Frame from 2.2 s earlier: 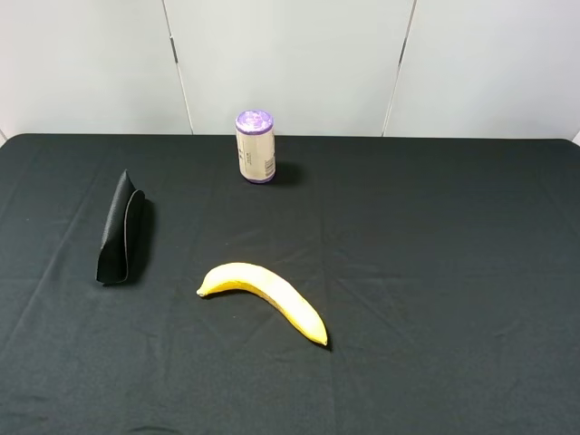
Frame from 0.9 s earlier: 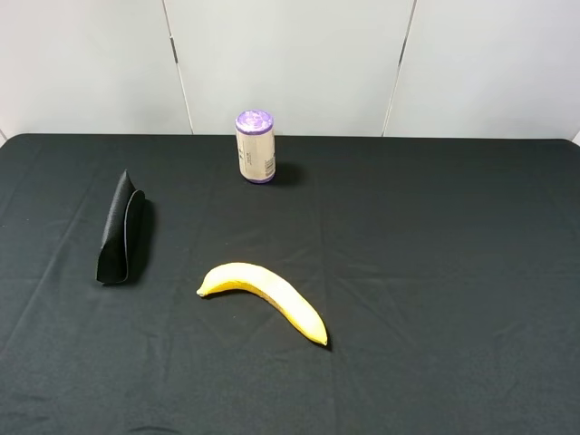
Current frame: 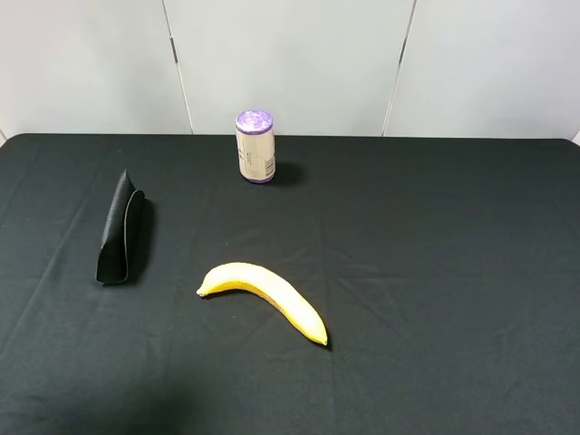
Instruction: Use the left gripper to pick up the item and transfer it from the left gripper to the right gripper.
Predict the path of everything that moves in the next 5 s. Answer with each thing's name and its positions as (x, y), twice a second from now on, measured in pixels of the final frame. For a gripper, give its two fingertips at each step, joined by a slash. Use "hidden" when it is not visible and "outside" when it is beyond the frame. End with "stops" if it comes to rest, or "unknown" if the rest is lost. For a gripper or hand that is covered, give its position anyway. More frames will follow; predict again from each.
black leather glasses case: (121, 231) (121, 231) (121, 231) (121, 231) (121, 231) (117, 221) (110, 200) (93, 179) (67, 165) (91, 162) (128, 163)
left gripper: outside outside outside (84, 267)/(159, 257) (92, 263)/(145, 257) (102, 251)/(124, 247) (94, 231)/(118, 227) (77, 210)/(104, 206) (48, 190)/(79, 190) (68, 189)/(93, 200) (96, 195)/(107, 216)

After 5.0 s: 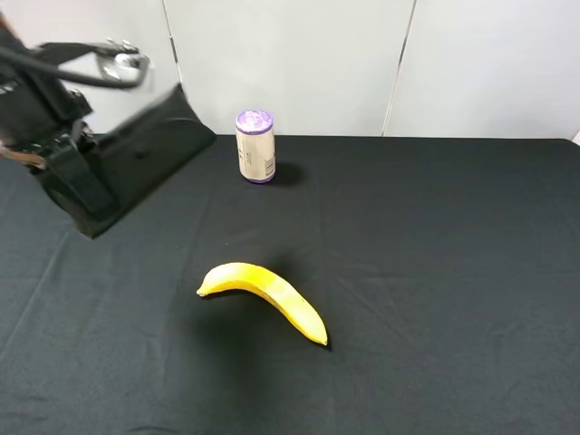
black leather glasses case: (128, 163) (204, 195) (241, 201) (279, 207) (291, 206) (297, 201) (307, 191) (314, 182) (315, 184) (317, 186) (321, 181)
left gripper: (96, 195)/(107, 216) (169, 207)/(166, 232) (202, 210)/(196, 237) (234, 214)/(225, 242) (246, 211)/(235, 239) (253, 206)/(242, 233) (261, 197)/(251, 223) (269, 187)/(259, 212) (270, 182)/(260, 207) (276, 168)/(257, 217) (288, 145)/(252, 240)
right gripper: outside outside outside (578, 172)/(530, 253) (491, 168)/(441, 253) (398, 157)/(347, 246) (359, 140)/(307, 226) (343, 147)/(297, 231) (334, 161)/(302, 219) (327, 174)/(310, 207) (327, 168)/(311, 199)

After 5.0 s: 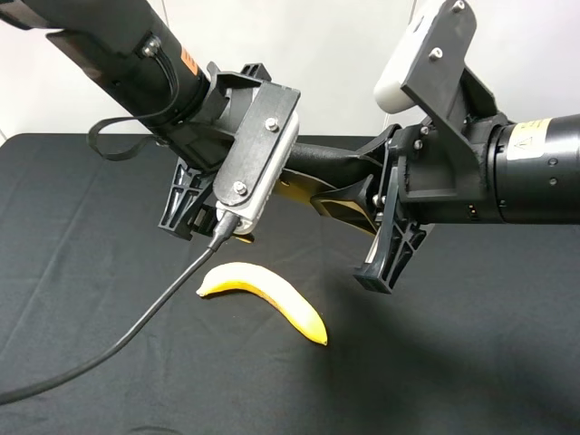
black leather glasses case: (321, 181) (321, 183) (321, 184) (321, 184) (321, 185) (321, 185) (322, 185) (322, 184) (324, 190) (325, 196) (338, 185)
left gripper: (288, 145)/(252, 240) (288, 145)/(251, 241) (294, 111)/(261, 211) (223, 122)/(213, 219) (152, 133)/(166, 227) (95, 142)/(128, 233) outside outside outside outside outside
right gripper: (327, 168)/(311, 199) (327, 168)/(311, 198) (327, 168)/(311, 198) (327, 168)/(311, 198) (327, 168)/(311, 198) (327, 168)/(311, 198) (327, 168)/(310, 198) (327, 167)/(309, 196) (328, 172)/(309, 201) (328, 178)/(310, 207) (340, 168)/(322, 195)

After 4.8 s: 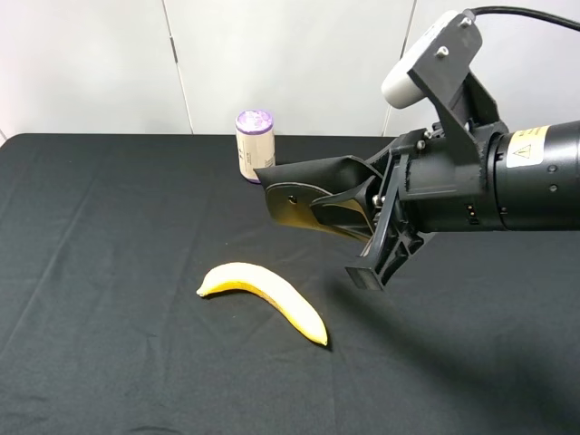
black leather glasses case: (325, 196) (357, 170) (388, 144) (415, 144) (436, 176) (438, 195) (419, 242) (417, 256) stops
right gripper: (328, 178)/(310, 207) (357, 153)/(341, 179) (387, 129)/(372, 151) (411, 132)/(398, 150) (427, 169)/(416, 185) (431, 180)/(420, 196) (424, 172)/(410, 193) (424, 167)/(408, 190) (438, 149)/(417, 171) (470, 150)/(435, 176) outside

